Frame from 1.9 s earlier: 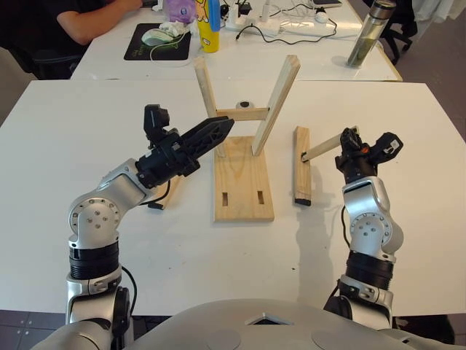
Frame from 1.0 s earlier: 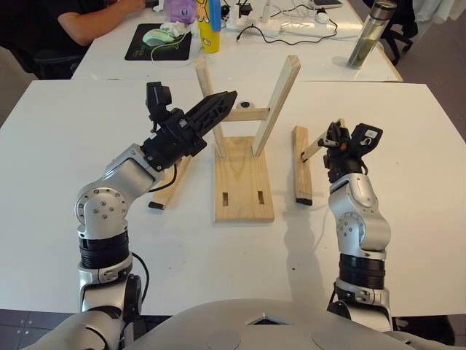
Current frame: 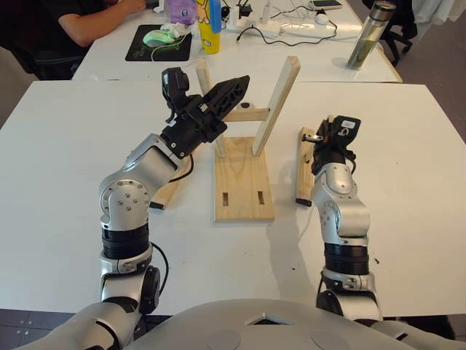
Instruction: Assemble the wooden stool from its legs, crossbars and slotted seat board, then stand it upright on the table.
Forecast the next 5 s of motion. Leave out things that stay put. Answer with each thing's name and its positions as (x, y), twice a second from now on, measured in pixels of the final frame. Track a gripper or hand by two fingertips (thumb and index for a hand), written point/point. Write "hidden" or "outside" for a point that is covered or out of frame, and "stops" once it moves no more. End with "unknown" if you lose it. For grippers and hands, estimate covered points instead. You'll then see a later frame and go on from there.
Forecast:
wooden leg with crossbar: (308, 159) (301, 163) (301, 164) (299, 163) stops
left gripper: (249, 76)/(243, 77) (248, 79)/(237, 81) (250, 84)/(238, 85) (250, 85)/(238, 85) (254, 88)/(241, 87) (253, 91)/(240, 90) (250, 93)/(237, 93) (251, 92)/(238, 92) (252, 89)/(239, 89) stops
right gripper: (324, 120)/(333, 120) (311, 125)/(320, 124) (313, 133)/(323, 133) (309, 130)/(318, 129) (297, 152)/(311, 150) (298, 142)/(317, 138) (320, 69)/(339, 65) (306, 67)/(312, 66) (297, 95)/(302, 95) stops

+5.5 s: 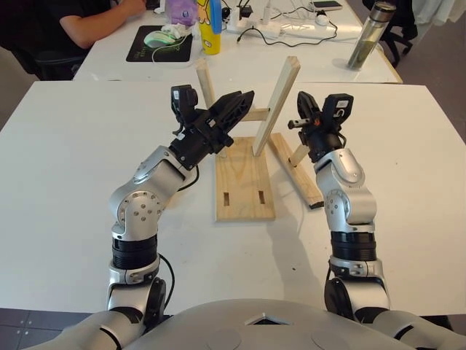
wooden leg with crossbar: (297, 165) (298, 165) (298, 165) (297, 165) (297, 165) (307, 160) (376, 50) (340, 81) (305, 112) (288, 127) (265, 132)
left gripper: (254, 92)/(242, 91) (250, 99)/(238, 98) (241, 99)/(229, 99) (231, 98)/(218, 98) (235, 95)/(223, 95) (234, 106)/(220, 104) (237, 94)/(215, 92) (244, 104)/(221, 98) (250, 114)/(226, 105) (250, 120)/(229, 111) (233, 125)/(217, 115)
right gripper: (299, 93)/(304, 92) (371, 60)/(379, 60) (347, 113)/(361, 107) (299, 186)/(320, 174) (288, 184)/(309, 175) (306, 180)/(323, 173) (352, 81)/(372, 82) (330, 118)/(344, 110) (308, 154)/(317, 138) (298, 172)/(303, 152) (293, 187)/(298, 165)

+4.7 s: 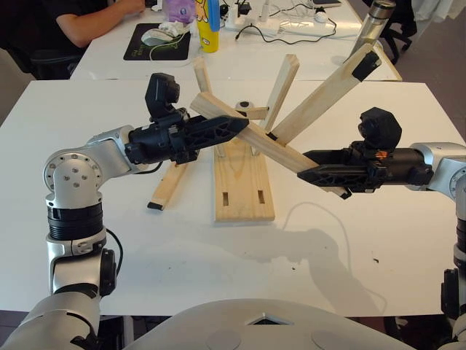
wooden stool seat with two legs: (246, 153) (246, 153) (246, 153) (246, 153) (246, 147) (245, 146) (246, 145) (246, 143) (248, 142) stops
wooden leg with crossbar: (287, 130) (251, 133) (215, 136) (198, 143) (196, 146) (208, 149) (210, 150) (209, 150) (215, 152) (226, 156) (230, 158)
left gripper: (249, 122)/(229, 113) (222, 127)/(209, 117) (194, 132)/(188, 120) (181, 139)/(177, 126) (180, 143)/(176, 129) (197, 148)/(193, 132) (201, 150)/(197, 133) (200, 151)/(196, 133) (208, 154)/(204, 134) (222, 158)/(217, 137) (223, 157)/(218, 132)
right gripper: (297, 174)/(301, 154) (290, 195)/(295, 173) (283, 215)/(289, 192) (254, 220)/(261, 195) (255, 213)/(261, 189) (258, 213)/(262, 189) (257, 213)/(262, 189) (257, 212)/(262, 188) (254, 208)/(261, 185) (248, 202)/(258, 181) (245, 194)/(253, 180)

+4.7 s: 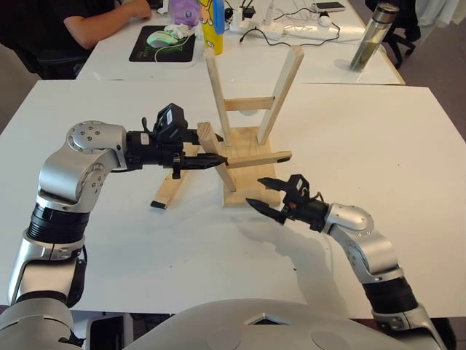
wooden leg with slot: (175, 171) (175, 171) (175, 171) (175, 171) (175, 171) (175, 171) (175, 171) (175, 171) (176, 171) (165, 164) (145, 103)
left gripper: (227, 160)/(223, 139) (221, 155)/(215, 127) (231, 95)/(221, 72) (252, 20)/(240, 12) (251, 49)/(242, 43) (250, 78)/(245, 74) (173, 7)/(164, 6) (180, 134)/(161, 129) (182, 179)/(161, 173) (169, 177)/(150, 173) (150, 125)/(129, 121)
right gripper: (246, 199)/(257, 179) (245, 190)/(250, 181) (245, 184)/(247, 182) (245, 185)/(247, 182) (245, 185)/(247, 182) (244, 185)/(246, 182) (243, 184)/(245, 182) (245, 184)/(247, 182) (245, 184)/(247, 182) (260, 170)/(263, 168) (266, 181)/(268, 179)

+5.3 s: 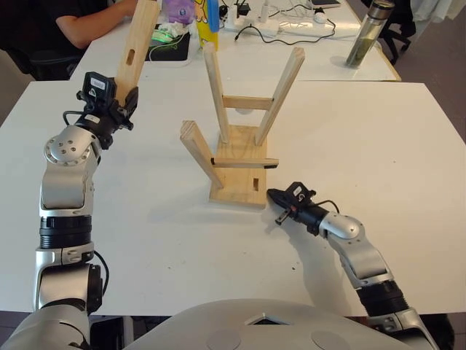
wooden leg with crossbar: (215, 157) (215, 157) (215, 157) (215, 157) (215, 157) (215, 157) (215, 157) (215, 157) (215, 157) (207, 152) (204, 149)
wooden leg with slot: (132, 58) (135, 18) (221, 32) (289, 45) (291, 53) (296, 61) (317, 82) (339, 103) (334, 139) (322, 149) (299, 152)
left gripper: (138, 87)/(114, 83) (157, 0)/(141, 0) (208, 48)/(195, 32) (247, 88)/(238, 59) (241, 97)/(234, 69) (240, 109)/(234, 82) (241, 154)/(236, 135) (242, 198)/(238, 188) (238, 202)/(236, 198) (226, 191)/(223, 189) (222, 187)/(219, 184)
right gripper: (267, 192)/(269, 190) (328, 98)/(336, 92) (317, 67)/(336, 55) (310, 41)/(339, 26) (318, 35)/(347, 27) (320, 45)/(347, 37) (335, 70)/(360, 63) (350, 94)/(373, 88) (340, 134)/(352, 122) (326, 145)/(333, 130) (302, 151)/(307, 134)

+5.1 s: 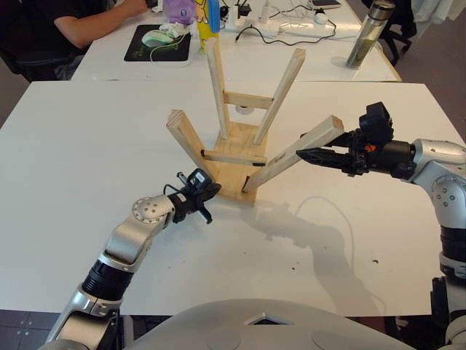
wooden stool seat with two legs: (242, 139) (241, 138) (240, 137) (238, 137) (234, 135) (230, 132) (232, 124) (229, 125) (226, 126) (223, 125) (221, 125)
wooden leg with crossbar: (204, 149) (203, 148) (203, 148) (201, 146) (197, 143) (194, 138) (194, 127) (193, 129) (191, 130) (187, 130) (185, 129)
wooden leg with slot: (294, 153) (290, 151) (287, 150) (282, 147) (275, 144) (269, 140) (268, 131) (266, 129) (264, 128) (258, 126) (254, 125)
left gripper: (221, 186)/(219, 184) (222, 185)/(219, 183) (222, 185)/(220, 183) (225, 182)/(223, 179) (234, 174)/(231, 172) (236, 168)/(234, 166) (214, 165)/(212, 162) stops
right gripper: (296, 152)/(301, 135) (291, 153)/(295, 134) (286, 154)/(289, 133) (280, 152)/(283, 131) (274, 149)/(277, 128) (269, 144)/(272, 123) (268, 134)/(272, 114) (267, 132)/(271, 113) (264, 131)/(269, 112) (255, 131)/(260, 113) (250, 131)/(256, 113)
human hand on the left: (144, 1)/(148, 9) (143, 3)/(147, 10) (142, 4)/(146, 12) (142, 6)/(146, 15) (142, 10)/(147, 19) (143, 14)/(147, 22) (144, 12)/(149, 22) (144, 14)/(149, 23) (144, 16)/(148, 25) (142, 17)/(146, 26) (141, 17)/(144, 26)

